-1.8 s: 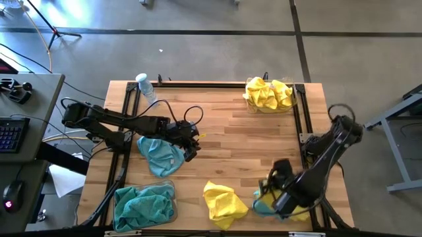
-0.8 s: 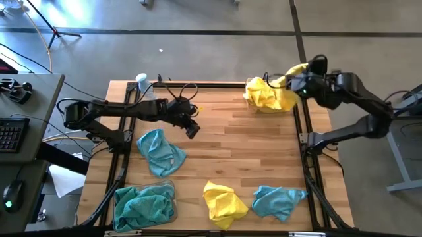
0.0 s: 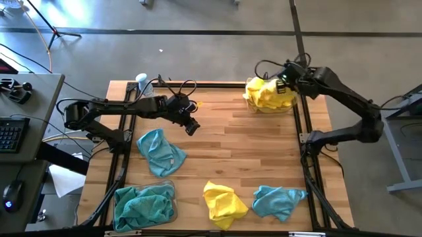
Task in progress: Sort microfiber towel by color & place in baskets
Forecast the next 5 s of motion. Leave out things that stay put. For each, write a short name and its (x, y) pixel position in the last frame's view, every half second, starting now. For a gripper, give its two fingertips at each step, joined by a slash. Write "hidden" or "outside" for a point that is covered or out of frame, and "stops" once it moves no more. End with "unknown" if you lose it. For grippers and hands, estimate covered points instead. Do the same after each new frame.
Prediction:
blue microfiber towel with tag: (161, 153) (161, 153) (161, 153) (161, 153) (161, 153) (161, 153) (161, 153) (162, 154) (163, 154) (162, 155) (156, 162)
robot's left gripper: (197, 124)/(200, 126) (197, 124)/(199, 127) (195, 124)/(197, 126) (195, 124)/(197, 126) (195, 124)/(197, 126) (187, 127)/(190, 129) (160, 138)/(163, 140) (153, 144)/(157, 146) (154, 151)/(157, 152) (158, 149)/(158, 149) (152, 159)/(152, 159)
robot's right gripper: (295, 81)/(295, 81) (273, 90)/(273, 90) (268, 101)/(268, 101) (266, 102)/(269, 103) (275, 91)/(279, 91) (270, 94)/(272, 94) (257, 117)/(258, 117) (251, 134)/(251, 134) (247, 142)/(248, 142) (246, 156)/(246, 156) (254, 156)/(254, 156)

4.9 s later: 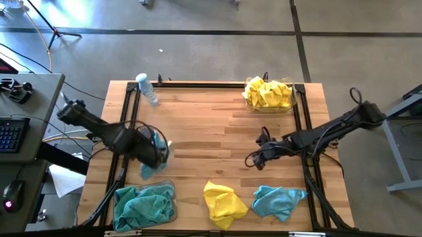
blue microfiber towel with tag: (155, 156) (158, 183) (161, 201) (162, 201) (164, 201) (162, 200) (159, 198) stops
robot's left gripper: (153, 154)/(153, 154) (155, 192)/(155, 192) (143, 219)/(143, 219) (166, 204)/(166, 204) (170, 207)/(170, 207) (174, 210)/(174, 210) (168, 201)/(168, 201) (166, 201)/(168, 204) (161, 198)/(163, 202) (152, 192)/(154, 196) (156, 179)/(156, 184)
robot's right gripper: (252, 156)/(252, 156) (258, 158)/(258, 158) (259, 159)/(259, 159) (259, 159)/(259, 159) (258, 158)/(258, 158) (258, 158)/(258, 158) (257, 158)/(257, 158) (257, 157)/(257, 157) (256, 154)/(256, 154) (251, 154)/(251, 154) (243, 167)/(243, 167)

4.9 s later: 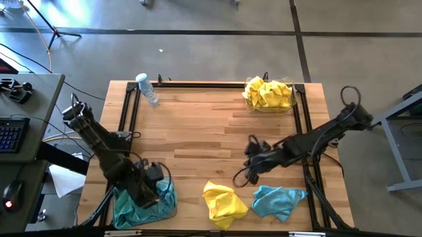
yellow microfiber towel: (224, 204) (224, 204) (223, 204) (223, 199) (232, 173) (241, 147) (272, 107) (278, 96) stops
robot's left gripper: (157, 184)/(158, 189) (155, 159)/(155, 163) (158, 157)/(159, 161) (159, 158)/(160, 162) (160, 156)/(161, 160) (163, 146)/(164, 150) (165, 133)/(167, 136) (164, 125)/(167, 128) stops
robot's right gripper: (245, 164)/(245, 164) (236, 182)/(237, 180) (229, 205)/(229, 195) (226, 209)/(224, 199) (232, 193)/(231, 192) (247, 153)/(247, 153) (275, 109)/(275, 109) (285, 99)/(285, 98) (272, 96)/(274, 96) (268, 102)/(274, 102) (276, 91)/(282, 92)

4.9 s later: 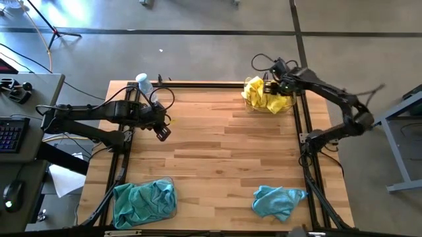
blue microfiber towel: (278, 201) (278, 201) (278, 201) (278, 201) (278, 201) (278, 201) (273, 199) (261, 193) (241, 177) (224, 163) (216, 156)
robot's left gripper: (163, 122)/(166, 125) (163, 122)/(166, 125) (167, 129)/(170, 132) (181, 149)/(183, 152) (200, 164)/(203, 167) (205, 178)/(208, 181) (203, 182)/(206, 185) (203, 180)/(206, 184) (186, 155)/(188, 159) (176, 139)/(178, 143) (175, 130)/(179, 139)
robot's right gripper: (273, 93)/(280, 93) (277, 107)/(282, 107) (270, 138)/(275, 137) (272, 170)/(276, 165) (282, 190)/(283, 184) (283, 210)/(283, 204) (281, 210)/(282, 204) (267, 208)/(267, 205) (245, 184)/(246, 183) (229, 167)/(229, 167) (216, 160)/(216, 160)

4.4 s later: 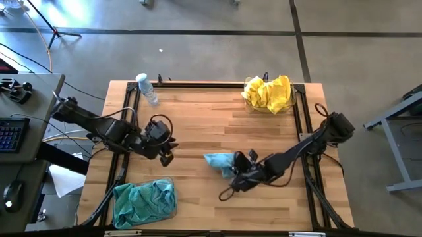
blue microfiber towel: (226, 164) (218, 157) (210, 151) (202, 146) (191, 151) (181, 156) (166, 165) (140, 190) (127, 206) (128, 209) (129, 209)
robot's left gripper: (176, 141)/(178, 144) (175, 133)/(178, 141) (179, 127)/(183, 137) (204, 137)/(204, 150) (208, 145)/(209, 155) (207, 153)/(207, 154) (177, 156)/(177, 156) (146, 185)/(146, 185) (132, 200)/(133, 201) (138, 203)/(139, 203) (137, 202)/(138, 203)
robot's right gripper: (231, 169)/(231, 168) (219, 162)/(219, 162) (208, 147)/(208, 147) (211, 146)/(211, 146) (206, 149)/(206, 149) (209, 152)/(210, 149) (246, 154)/(247, 150) (258, 171)/(260, 168) (254, 171)/(256, 168) (247, 164)/(249, 162) (245, 162)/(247, 160)

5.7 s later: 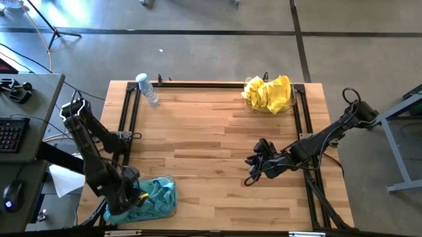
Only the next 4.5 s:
robot's left gripper: (130, 194)/(137, 198) (135, 198)/(142, 202) (125, 190)/(132, 193) (122, 183)/(129, 187) (124, 205)/(130, 211) (125, 193)/(130, 201) (132, 198)/(134, 207) (131, 196)/(132, 205) (125, 192)/(127, 201) (130, 186)/(129, 195)
robot's right gripper: (245, 161)/(247, 159) (246, 162)/(247, 159) (246, 162)/(248, 160) (246, 162)/(247, 160) (245, 161)/(247, 159) (244, 157)/(246, 155) (242, 153)/(244, 151) stops

